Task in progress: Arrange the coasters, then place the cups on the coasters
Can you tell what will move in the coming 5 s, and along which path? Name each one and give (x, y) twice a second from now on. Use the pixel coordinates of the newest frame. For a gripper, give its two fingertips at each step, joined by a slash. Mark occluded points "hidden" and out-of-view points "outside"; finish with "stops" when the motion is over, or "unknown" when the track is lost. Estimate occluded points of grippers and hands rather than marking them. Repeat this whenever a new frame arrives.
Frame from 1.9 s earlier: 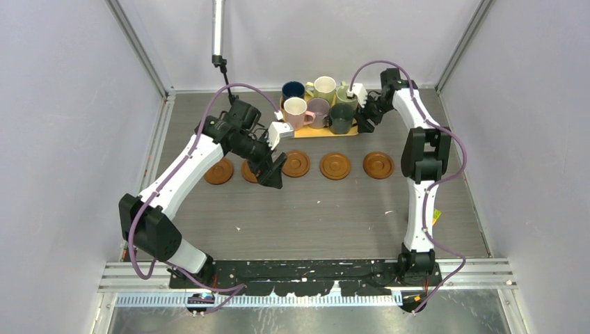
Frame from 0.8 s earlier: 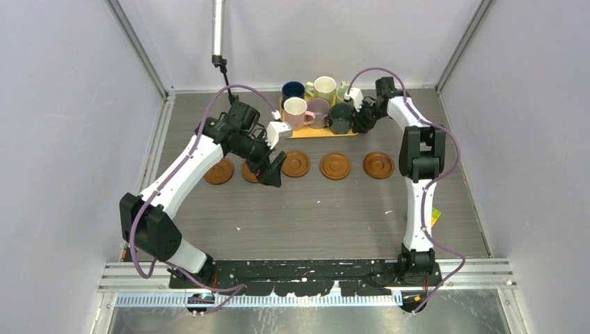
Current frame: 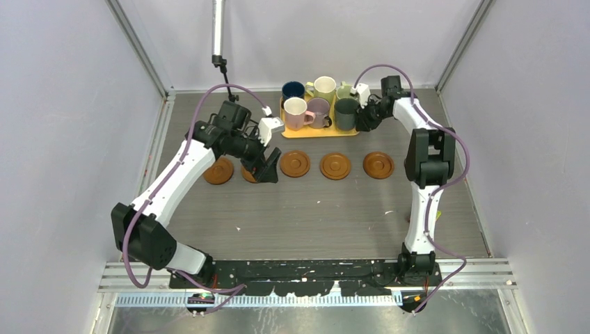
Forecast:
dark green mug: (346, 113) (348, 106) (288, 136) (238, 153) (216, 150) (216, 156) (213, 162) stops
robot's left gripper: (266, 163)/(278, 179) (253, 153)/(269, 169) (207, 136)/(233, 138) (174, 136)/(196, 122) (175, 136)/(197, 122) (175, 134)/(196, 120) (176, 133)/(196, 120) (176, 134)/(196, 120) (176, 134)/(196, 120) (178, 136)/(198, 123) (193, 140)/(214, 133)
robot's right gripper: (357, 129)/(359, 127) (357, 125)/(359, 123) (305, 153)/(306, 151) (255, 167)/(257, 164) (231, 164)/(233, 162) (231, 171)/(234, 169) (229, 177)/(231, 174) (224, 176)/(228, 172) (220, 181)/(227, 174) (225, 185)/(238, 171) (290, 138)/(305, 128)

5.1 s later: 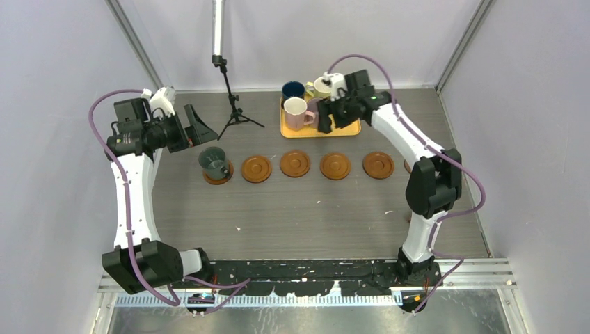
purple mug: (318, 113) (318, 113) (317, 112) (320, 105) (327, 94) (286, 107) (253, 148) (255, 158) stops
robot's right gripper: (316, 131)/(332, 123) (328, 128)/(341, 123) (325, 124)/(334, 121) (327, 124)/(329, 123) (334, 114)/(337, 113) (297, 126)/(300, 124) (266, 165)/(269, 163) (266, 173)/(269, 171) (264, 177)/(267, 175) (258, 179)/(266, 175) (257, 181)/(266, 177)

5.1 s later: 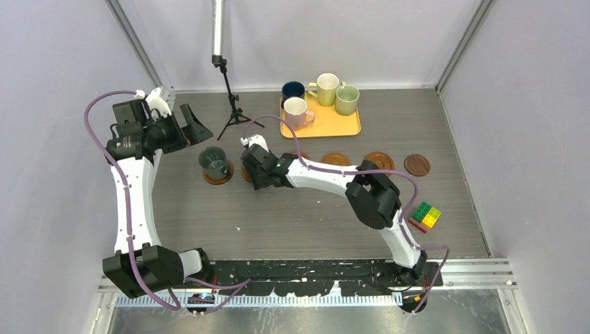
robot's right gripper: (256, 182)/(268, 176) (271, 173)/(287, 164) (288, 145)/(302, 142) (284, 144)/(297, 142) (286, 149)/(298, 146) (287, 150)/(298, 148) (287, 154)/(298, 152) (283, 152)/(299, 149) (319, 103)/(338, 102) (359, 87)/(374, 94) (356, 79)/(368, 88)

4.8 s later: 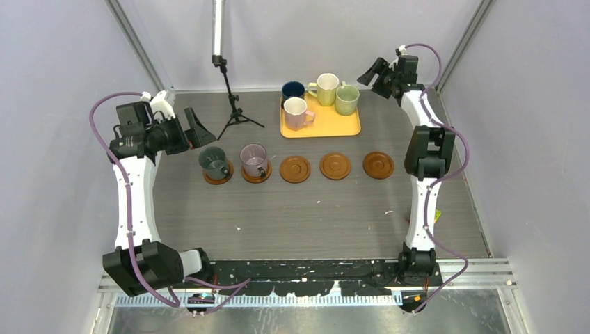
light green mug: (347, 99) (347, 99) (345, 102) (345, 102) (345, 102) (338, 107) (316, 111) stops
robot's right gripper: (357, 81)/(370, 89) (353, 83)/(363, 91) (346, 102)/(353, 108) (342, 90)/(351, 96) (354, 74)/(364, 83) (343, 92)/(351, 100) (317, 105)/(325, 112) (329, 102)/(339, 104) (333, 109)/(345, 103) (325, 122)/(336, 113) (326, 119)/(332, 111)

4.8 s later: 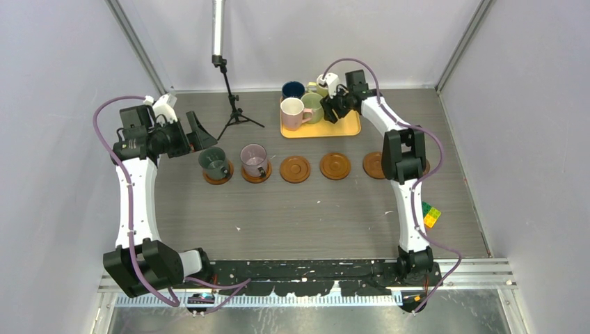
light green mug: (313, 108) (313, 108) (313, 108) (312, 108) (312, 108) (316, 109) (320, 111) (320, 111) (321, 109) (328, 104) (309, 124)
robot's right gripper: (325, 119)/(333, 109) (327, 126)/(333, 116) (329, 114)/(340, 102) (324, 119)/(332, 106) (326, 121)/(329, 115) (331, 120)/(333, 118) (331, 119)/(338, 112) (327, 120)/(332, 114) (330, 118)/(332, 116) (338, 115)/(340, 114) (317, 138)/(320, 136)

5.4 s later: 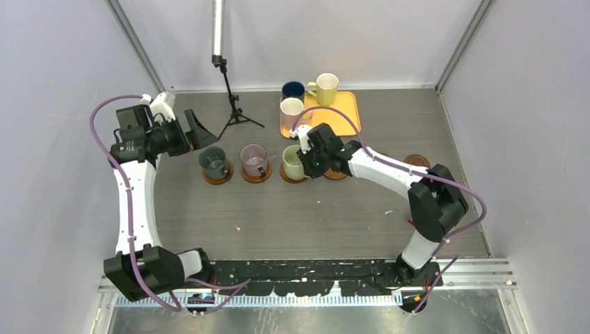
robot's left gripper: (195, 144)/(216, 137) (195, 144)/(216, 137) (195, 144)/(216, 138) (195, 145)/(216, 139) (195, 145)/(216, 139) (195, 150)/(217, 144) (190, 162)/(214, 161) (195, 161)/(218, 168) (189, 142)/(215, 152) (191, 151)/(217, 159) (189, 156)/(215, 164)
robot's right gripper: (307, 171)/(310, 169) (303, 163)/(306, 162) (302, 172)/(304, 170) (301, 172)/(304, 170) (300, 174)/(307, 170) (298, 169)/(313, 159) (310, 149)/(326, 140) (334, 137)/(356, 126) (327, 128)/(341, 116) (321, 137)/(329, 123) (313, 124)/(321, 110)

